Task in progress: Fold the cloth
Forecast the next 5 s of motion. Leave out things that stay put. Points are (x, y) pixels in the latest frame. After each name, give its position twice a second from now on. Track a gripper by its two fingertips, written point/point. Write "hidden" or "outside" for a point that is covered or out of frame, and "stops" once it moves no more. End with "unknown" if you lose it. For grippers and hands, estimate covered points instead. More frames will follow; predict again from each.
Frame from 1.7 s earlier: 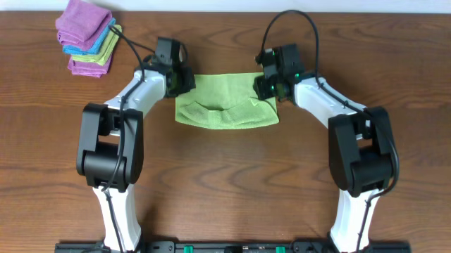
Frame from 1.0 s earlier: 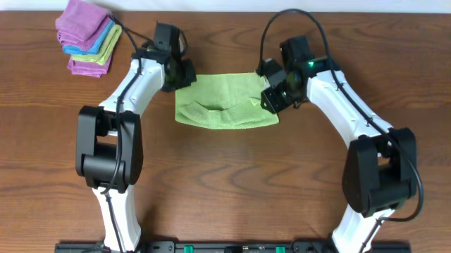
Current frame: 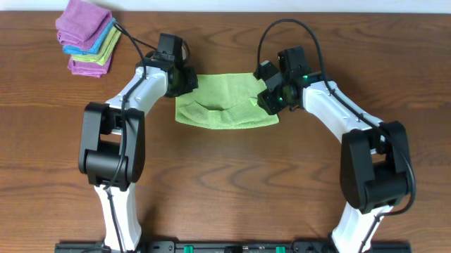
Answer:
green cloth: (226, 100) (226, 100) (226, 103) (225, 109) (223, 116) (223, 122) (223, 122) (223, 122) (224, 120) (228, 116) (230, 114)
robot's left gripper: (190, 86)/(191, 85) (191, 89)/(191, 89) (191, 89)/(191, 89) (191, 89)/(191, 89) (191, 89)/(191, 89) (191, 89)/(191, 89) (189, 90)/(189, 90) (185, 85)/(186, 85) (181, 102)/(182, 101) (193, 106)/(193, 106) (193, 107)/(194, 107)
robot's right gripper: (259, 104)/(270, 96) (259, 106)/(269, 99) (260, 117)/(260, 117) (266, 135)/(266, 135) (263, 153)/(263, 153) (267, 160)/(291, 153) (265, 119)/(265, 119) (260, 99)/(260, 99) (261, 100)/(261, 100) (268, 87)/(268, 87) (268, 76)/(269, 76)

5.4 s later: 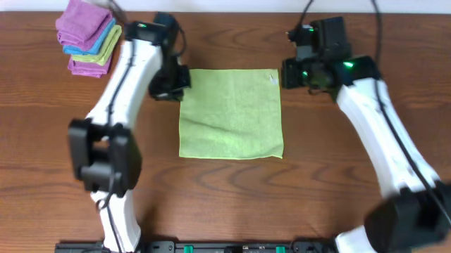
green cloth: (230, 114) (230, 114) (230, 114) (230, 114) (230, 114) (230, 114) (230, 115) (229, 115) (229, 116) (229, 108) (228, 98)
robot's left gripper: (178, 98)/(179, 98) (156, 124)/(156, 123) (166, 152)/(177, 145) (169, 150)/(178, 144) (180, 152)/(189, 149) (185, 153)/(185, 153) (185, 154)/(185, 153) (185, 154)/(185, 154) (185, 155)/(185, 154) (183, 127)/(184, 127) (184, 97)/(184, 97)
robot's right gripper: (285, 74)/(285, 74) (301, 129)/(301, 129) (290, 146)/(294, 147) (289, 144)/(293, 144) (289, 143)/(293, 144) (290, 144)/(293, 145) (284, 163)/(292, 164) (275, 159)/(282, 161) (274, 157)/(274, 157) (272, 127)/(272, 127) (278, 98)/(278, 98)

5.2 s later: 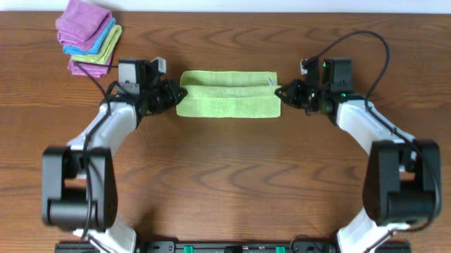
green cloth: (228, 94) (230, 81) (229, 86) (229, 87) (229, 87) (229, 88) (230, 94) (230, 94) (230, 95) (230, 98) (230, 99)
robot's left gripper: (186, 91)/(186, 91) (187, 72)/(188, 72) (176, 93)/(188, 87) (181, 83)/(181, 83) (188, 83)/(188, 83) (185, 94)/(186, 94) (185, 99)/(185, 99) (188, 84)/(189, 84) (187, 93)/(187, 92) (187, 103)/(188, 103) (187, 102)/(188, 102)
robot's right gripper: (277, 90)/(277, 90) (274, 69)/(274, 69) (272, 87)/(279, 91) (277, 68)/(277, 68) (268, 76)/(268, 76) (272, 95)/(272, 95) (273, 104)/(273, 104) (273, 104)/(273, 104) (273, 104)/(273, 104) (272, 104)/(272, 104) (299, 76)/(304, 77)

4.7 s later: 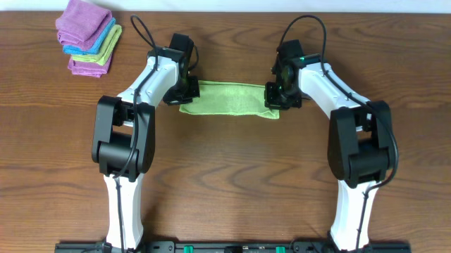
green cloth: (230, 99) (230, 99) (230, 99) (230, 100) (238, 100) (258, 99) (272, 99) (268, 100) stops
robot's left gripper: (187, 102)/(188, 102) (187, 102)/(188, 102) (187, 102)/(188, 102) (187, 102)/(188, 102) (180, 98)/(180, 98) (137, 70)/(138, 70) (136, 79)/(137, 79) (136, 80)/(137, 80) (136, 80)/(137, 79) (148, 84)/(157, 81) (216, 98)/(241, 91)
robot's right gripper: (272, 107)/(272, 107) (309, 72)/(331, 80) (273, 102)/(286, 108) (267, 100)/(281, 106) (272, 110)/(272, 110) (327, 89)/(327, 89) (275, 97)/(275, 97) (265, 102)/(265, 102) (241, 109)/(253, 106) (247, 96)/(247, 96) (306, 86)/(306, 86)

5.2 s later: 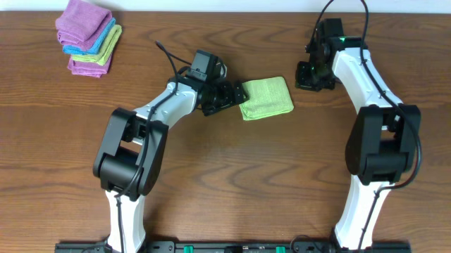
green cloth: (265, 99) (258, 100) (248, 98) (224, 78) (80, 2) (58, 2) (72, 9) (80, 10) (80, 15) stops
robot's left gripper: (225, 106)/(249, 97) (232, 108)/(254, 96) (240, 109)/(241, 108) (215, 71)/(215, 70) outside outside (65, 7)/(65, 7) (78, 22)/(72, 7) (87, 38)/(76, 10) (95, 55)/(88, 26) (74, 54)/(76, 22)
robot's right gripper: (303, 86)/(303, 86) (289, 93)/(289, 93) (270, 96)/(270, 96) (293, 89)/(293, 89) (287, 86)/(287, 86) (274, 89)/(274, 89) (274, 90)/(274, 90) (273, 89)/(273, 89) stops

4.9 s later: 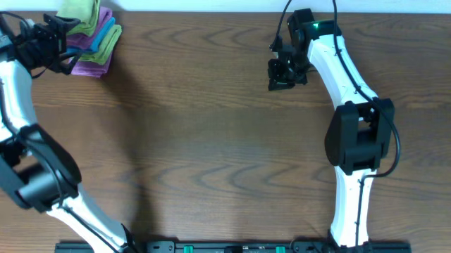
robot's left gripper: (78, 53)/(78, 21) (71, 71)/(87, 42) (87, 86)/(115, 63) (87, 87)/(115, 64) (68, 68)/(103, 51) (67, 53)/(112, 46) (90, 125)/(126, 115) (96, 151)/(131, 140) (101, 159)/(134, 148) (101, 158)/(134, 147) (99, 155)/(133, 145)
robot's right gripper: (270, 88)/(270, 88) (257, 86)/(283, 88) stops

